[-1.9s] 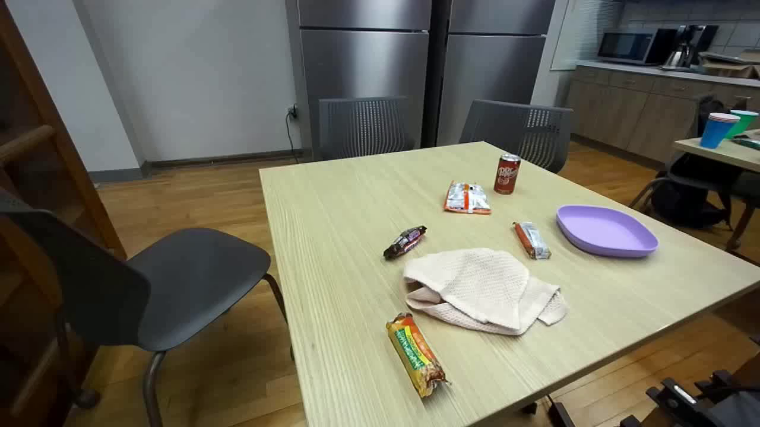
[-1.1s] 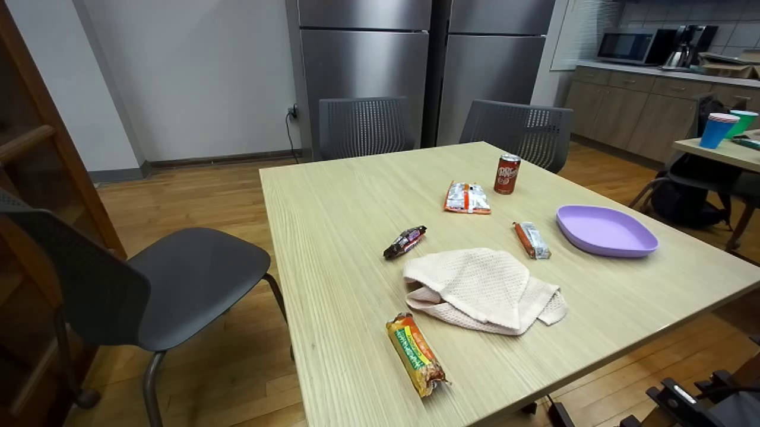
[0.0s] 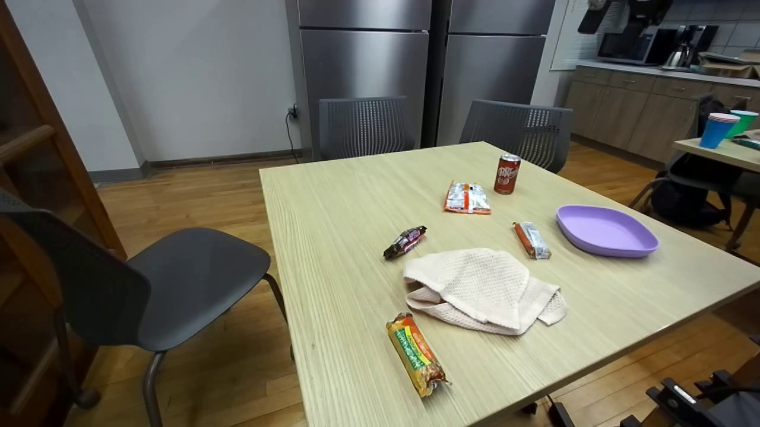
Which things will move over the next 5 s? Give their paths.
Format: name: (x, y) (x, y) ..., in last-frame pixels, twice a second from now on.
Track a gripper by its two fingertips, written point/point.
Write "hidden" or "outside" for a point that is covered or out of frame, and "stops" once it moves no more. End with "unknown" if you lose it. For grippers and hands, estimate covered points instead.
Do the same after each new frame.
gripper: (615, 55)/(587, 36) (549, 73)/(511, 55) (504, 88)/(461, 71) (482, 110)/(438, 93) (466, 135)/(423, 118) (449, 155)/(406, 137) (439, 174)/(398, 156) (430, 189)/(390, 173) (426, 202)/(388, 187) stops

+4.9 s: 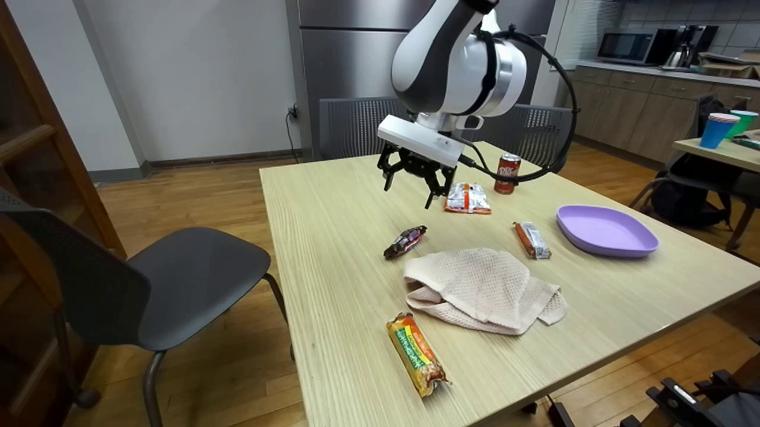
dark purple-wrapped candy bar: (405, 242) (405, 242) (405, 242) (405, 242) (405, 242) (404, 242) (401, 240) (400, 236) (408, 223) (438, 211) (484, 203)
gripper: (426, 206)/(388, 191) (428, 223)/(390, 209) (430, 233)/(392, 219) (425, 239)/(388, 225) (422, 241)/(385, 228) (417, 242)/(388, 231) (406, 238)/(397, 235) (406, 237)/(399, 234) (412, 222)/(405, 220) (439, 211)/(433, 209) (490, 203)/(483, 200)

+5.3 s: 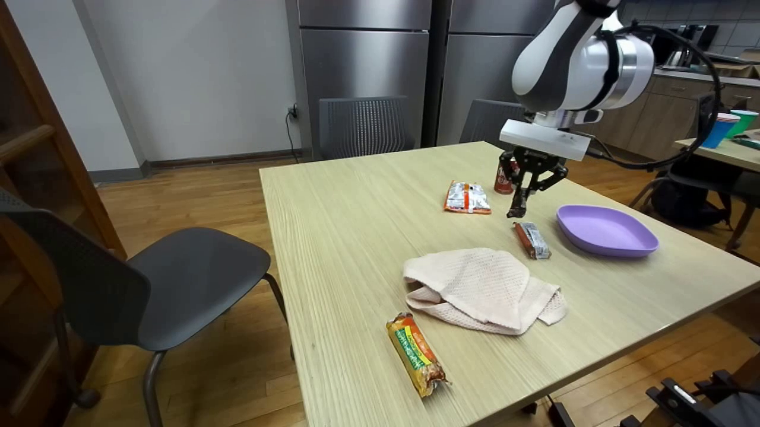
dark purple-wrapped candy bar: (520, 202) (555, 204) (579, 205) (598, 209) (610, 214) (612, 217) (612, 220) (620, 220) (622, 227) (619, 230) (617, 231)
gripper: (523, 202)/(516, 200) (558, 204)/(550, 202) (581, 204)/(574, 202) (602, 209)/(594, 208) (617, 214)/(609, 213) (617, 216)/(609, 215) (616, 220)/(608, 219) (625, 218)/(616, 218) (625, 227)/(617, 227) (627, 227)/(613, 227) (635, 212)/(597, 213)

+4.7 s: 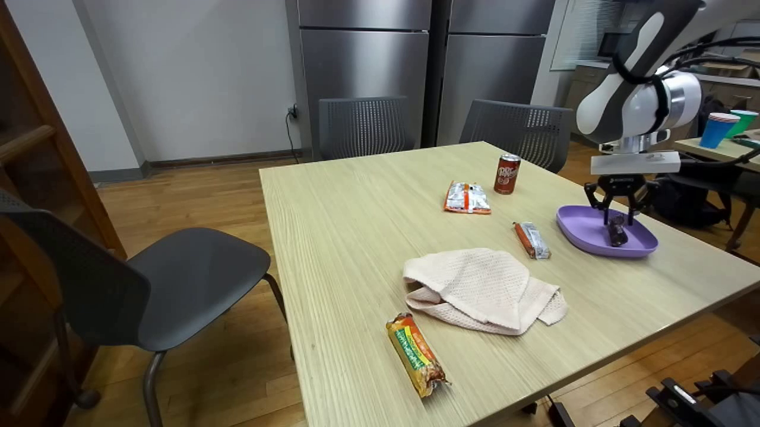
orange and silver snack bar: (532, 240) (532, 240) (532, 240) (532, 240) (532, 240) (532, 240) (532, 240) (531, 239) (531, 234) (551, 224) (570, 215)
gripper: (629, 224)/(608, 224) (633, 205)/(589, 206) (610, 202)/(567, 201) (578, 211)/(537, 207) (557, 215)/(518, 210) (547, 224)/(507, 221) (547, 238)/(509, 236) (538, 242)/(515, 241) (535, 234)/(518, 234) (551, 216)/(534, 215) (576, 216)/(558, 215)

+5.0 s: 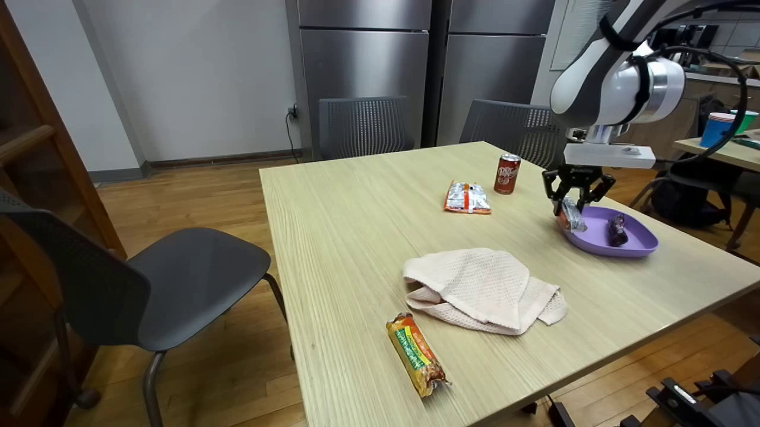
dark purple-wrapped candy bar: (617, 231) (617, 231) (621, 232) (625, 232) (633, 232) stops
orange and silver snack bar: (570, 215) (588, 219) (601, 224) (612, 229) (619, 229) (612, 232) stops
gripper: (576, 216)/(558, 215) (596, 221)/(577, 220) (608, 228)/(588, 227) (618, 232)/(598, 230) (626, 232)/(605, 230) (632, 229)/(599, 226) (638, 221)/(592, 218) (622, 209)/(578, 207) (585, 200)/(543, 198) (539, 197)/(499, 195) (497, 197)/(457, 196)

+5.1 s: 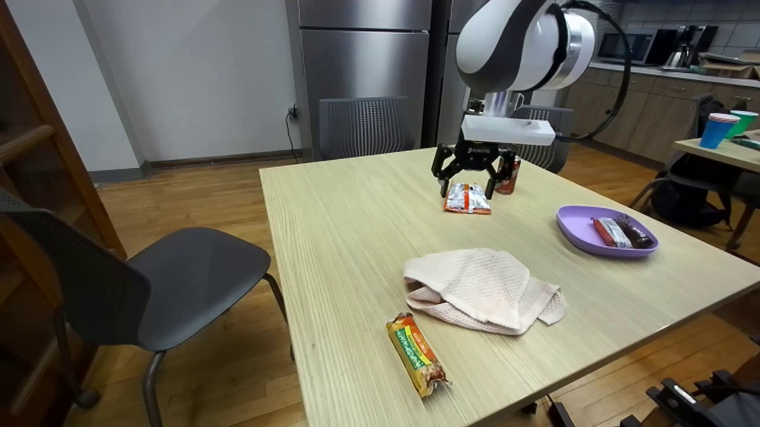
gripper: (486, 197)/(446, 197) (444, 197)/(403, 200) (406, 208)/(364, 218) (381, 244)/(338, 262) (376, 257)/(333, 277) (378, 258)/(335, 278) (378, 258)/(335, 278) (385, 261)/(342, 282) (398, 273)/(354, 296) (408, 293)/(360, 315) (419, 312)/(367, 332)

